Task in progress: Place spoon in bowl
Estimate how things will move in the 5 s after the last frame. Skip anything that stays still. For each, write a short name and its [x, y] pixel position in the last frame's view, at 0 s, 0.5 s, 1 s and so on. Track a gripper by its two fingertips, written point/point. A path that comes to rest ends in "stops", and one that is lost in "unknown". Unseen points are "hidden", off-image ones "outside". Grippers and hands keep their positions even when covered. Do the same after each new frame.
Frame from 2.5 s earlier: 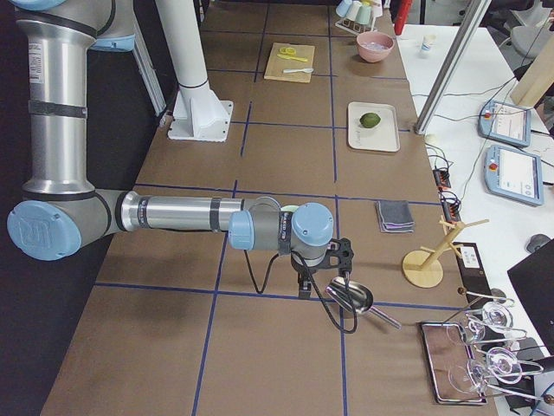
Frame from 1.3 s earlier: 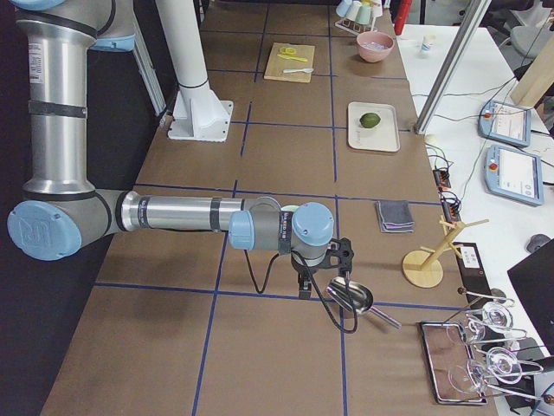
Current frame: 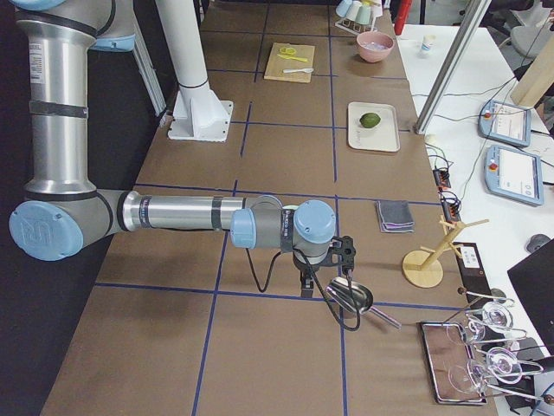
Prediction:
light green bowl: [292, 223] [292, 223] [292, 223] [292, 223] [292, 223] [293, 221] [296, 214] [304, 173] [304, 140] [295, 115] [290, 116]
robot's right gripper: [306, 259]/[306, 290] [318, 241]/[320, 271] [321, 220]/[323, 247] [308, 211]/[306, 236] [298, 226]/[295, 249] [296, 235]/[294, 247] [297, 223]/[297, 225] [305, 185]/[305, 186] [304, 142]/[304, 143] [294, 121]/[294, 121] [288, 126]/[288, 127]

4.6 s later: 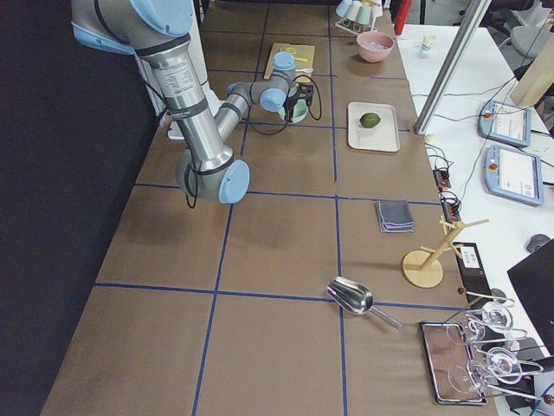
robot's left gripper: outside outside outside outside [306, 5]/[304, 12] [302, 39]/[302, 48] [302, 61]/[303, 70] [300, 65]/[301, 73] [300, 66]/[300, 74] [299, 68]/[299, 73] [297, 66]/[297, 68]
robot's right gripper: [292, 121]/[292, 122] [288, 126]/[287, 128] [289, 119]/[288, 129] [297, 112]/[295, 127] [313, 125]/[314, 140] [323, 153]/[329, 171] [321, 178]/[328, 200] stops

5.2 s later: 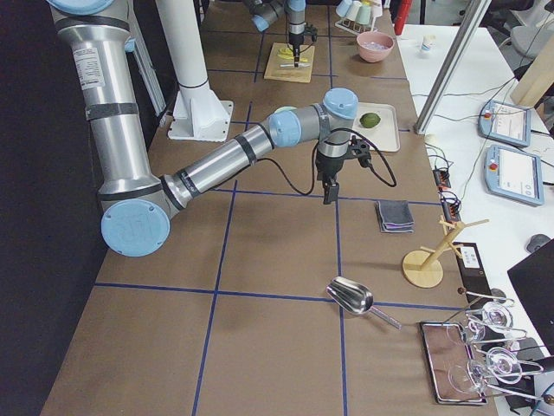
white spoon: [295, 65] [293, 67] [287, 87] [284, 101] [282, 109] [280, 115] stops
robot's left gripper: [296, 63]/[296, 65] [294, 66]/[294, 68] [286, 91]/[287, 93] [285, 104]/[285, 106] [282, 109]/[282, 110] [282, 105]/[283, 111] [290, 84]/[292, 94] [301, 44]/[299, 54] [310, 12]/[308, 22] outside/[311, 0] outside
robot's right gripper: [320, 181]/[326, 203] [313, 193]/[318, 217] [306, 209]/[311, 235] [306, 208]/[310, 234] [306, 208]/[310, 234] [306, 208]/[311, 233] [305, 214]/[310, 240] [303, 246]/[308, 275] [302, 261]/[306, 293] stops

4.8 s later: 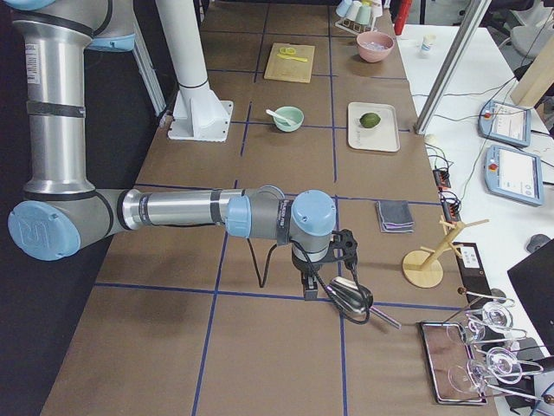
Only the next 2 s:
robot's right gripper: [304, 261]/[308, 293] [303, 266]/[306, 298] [303, 271]/[306, 303] [312, 271]/[311, 303] [311, 267]/[309, 299]

